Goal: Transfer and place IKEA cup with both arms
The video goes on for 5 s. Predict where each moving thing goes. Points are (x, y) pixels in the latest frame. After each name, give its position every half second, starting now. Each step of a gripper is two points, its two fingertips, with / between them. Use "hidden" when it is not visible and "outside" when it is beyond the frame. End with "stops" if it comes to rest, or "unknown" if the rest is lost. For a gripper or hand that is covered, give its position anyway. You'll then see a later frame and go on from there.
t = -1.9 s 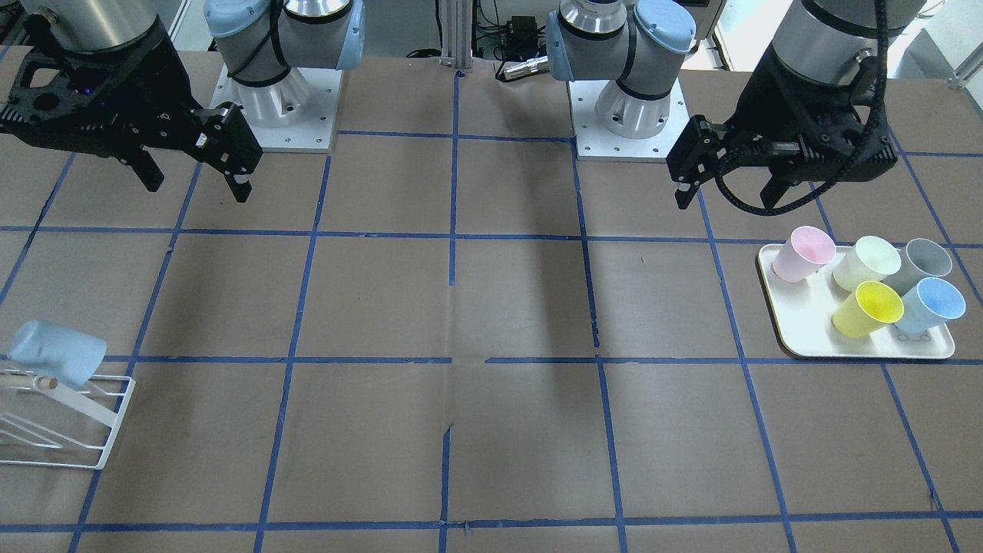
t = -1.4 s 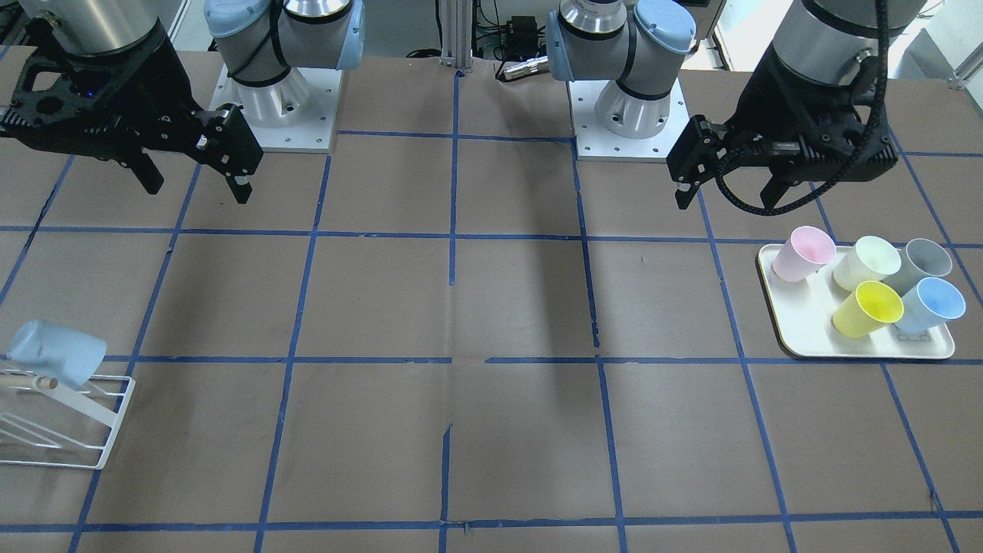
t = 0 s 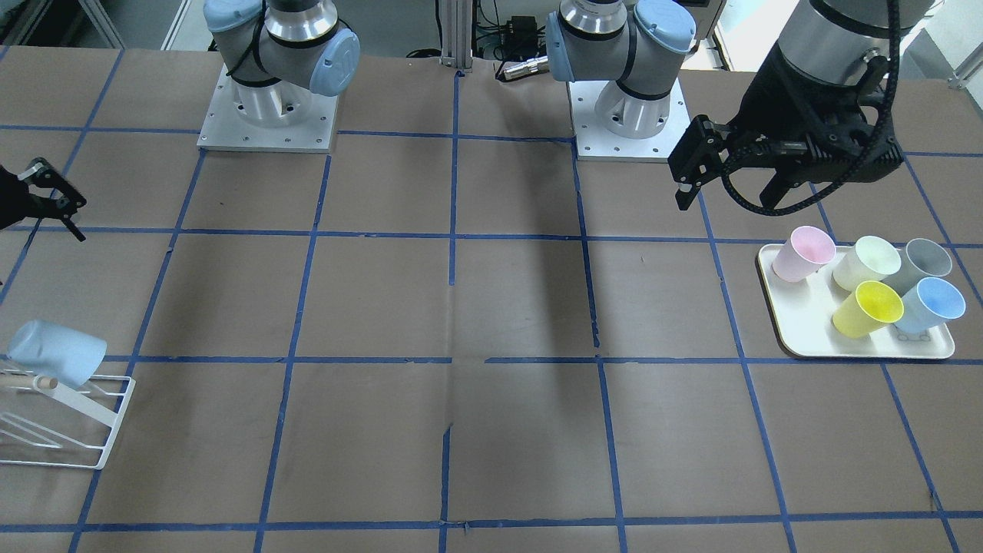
light blue cup: (58, 352) (58, 352) (58, 352) (58, 352) (58, 353) (54, 357) (50, 349) (45, 340) (43, 331) (91, 289) (139, 248)
robot's right gripper: (79, 238)/(2, 279) (57, 272)/outside (62, 296)/(5, 348) (62, 309)/(4, 361) (67, 319)/(11, 372) (76, 322)/(24, 375) (74, 327)/(28, 372) (68, 330)/(29, 368) (54, 307)/(11, 346) (46, 254)/outside (100, 213)/(54, 255)

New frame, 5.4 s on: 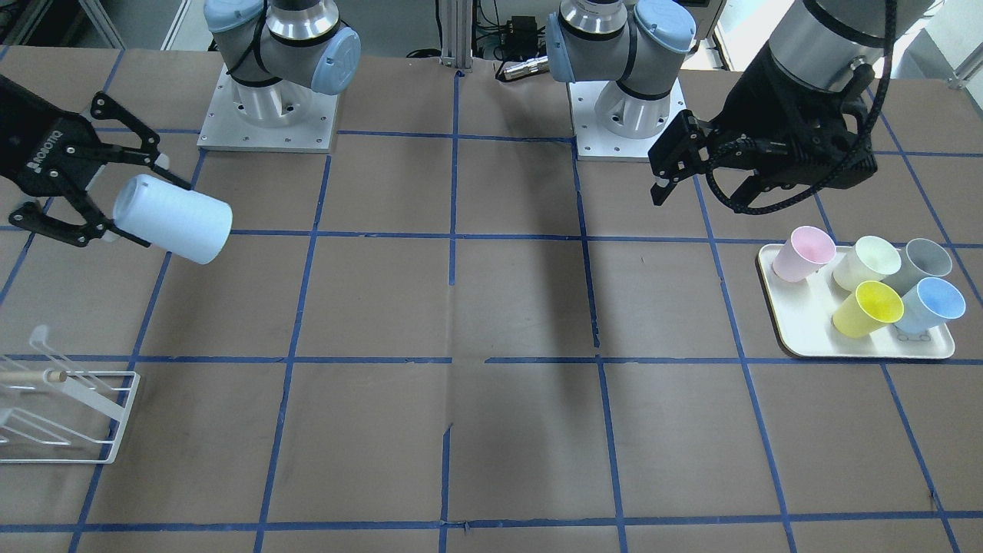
light blue cup: (174, 218) (269, 162) (351, 122) (431, 84) (463, 69) stops
robot's left gripper: (733, 208)/(660, 201) (654, 227)/(603, 199) (562, 212)/(547, 160) (525, 181)/(534, 122) (493, 146)/(503, 82) (483, 121)/(498, 56) (481, 118)/(503, 65) (469, 111)/(488, 60) (464, 103)/(481, 60) (462, 94)/(471, 66) (459, 92)/(464, 67)
robot's right gripper: (188, 189)/(153, 238) (280, 122)/(264, 183) (373, 68)/(367, 139) (430, 41)/(425, 112) (459, 25)/(455, 99) (462, 23)/(458, 98) (463, 23)/(458, 98) (463, 23)/(458, 98) (463, 23)/(458, 98) (463, 24)/(458, 99) (458, 15)/(453, 108)

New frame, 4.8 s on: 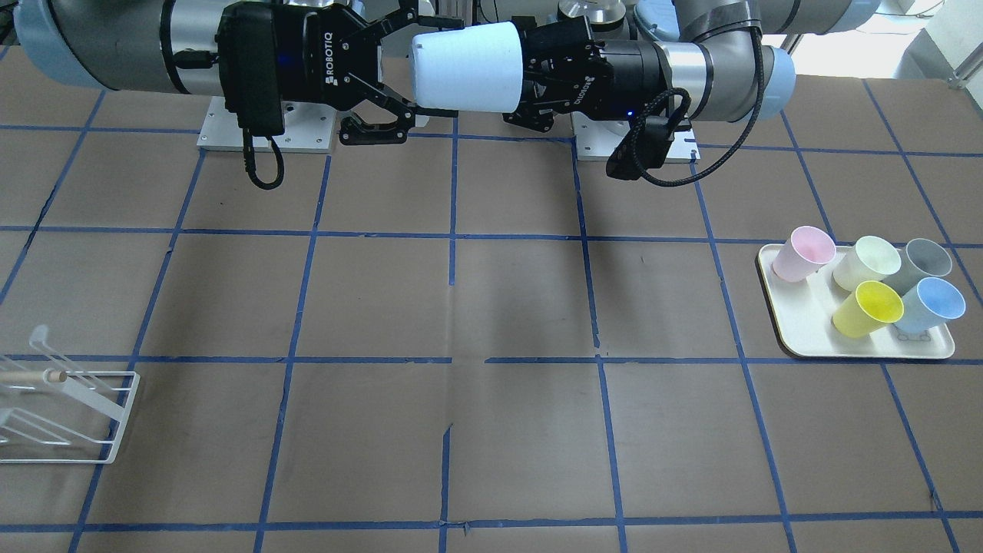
light blue cup: (468, 68) (463, 59) (458, 51) (458, 54) (494, 112) (564, 181) (675, 222) (762, 257) (799, 276) (805, 283) (809, 287)
robot's left gripper: (460, 93)/(466, 65) (459, 85)/(460, 77) (459, 74)/(459, 72) (462, 79)/(462, 77) (494, 128)/(494, 127) (579, 201)/(578, 200) (698, 237)/(697, 237) (796, 257)/(795, 257) (830, 280)/(828, 280) (838, 286)/(837, 286) (834, 290)/(833, 290)
robot's right gripper: (462, 25)/(458, 100) (455, 10)/(449, 112) (455, 5)/(449, 108) outside/(414, 104) (340, 32)/(330, 130) (306, 87)/(278, 160) (265, 135)/(213, 176) (276, 167)/(204, 176) (273, 200)/(195, 196) (268, 205)/(186, 199) (268, 203)/(185, 196)

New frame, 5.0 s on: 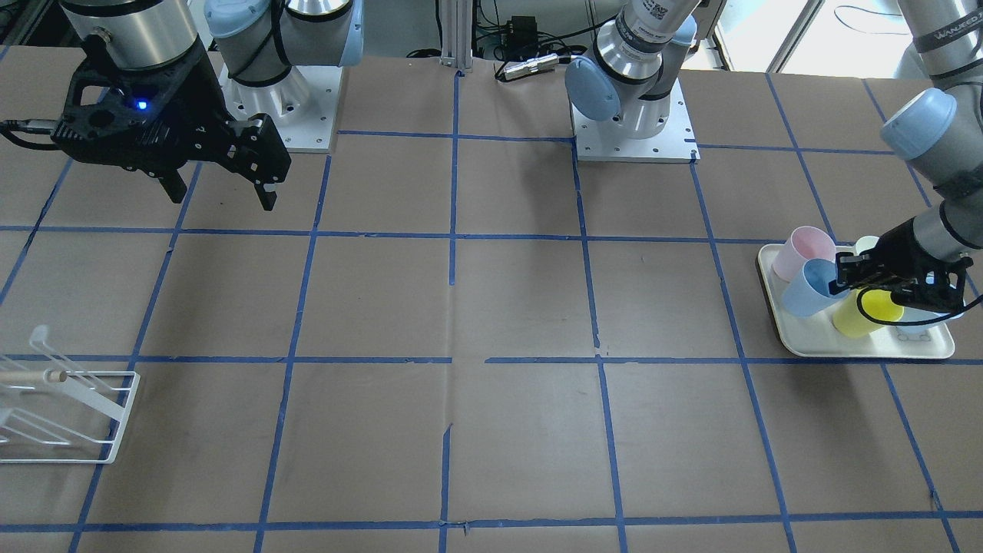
robot's left gripper: (834, 290)/(832, 290) (834, 290)/(832, 290) (840, 293)/(821, 290) (842, 294)/(818, 290) (850, 293)/(814, 287) (862, 287)/(814, 279) (870, 273)/(818, 265) (834, 252)/(769, 250) (719, 216)/(648, 217) (693, 195)/(620, 194) (705, 189)/(631, 189)

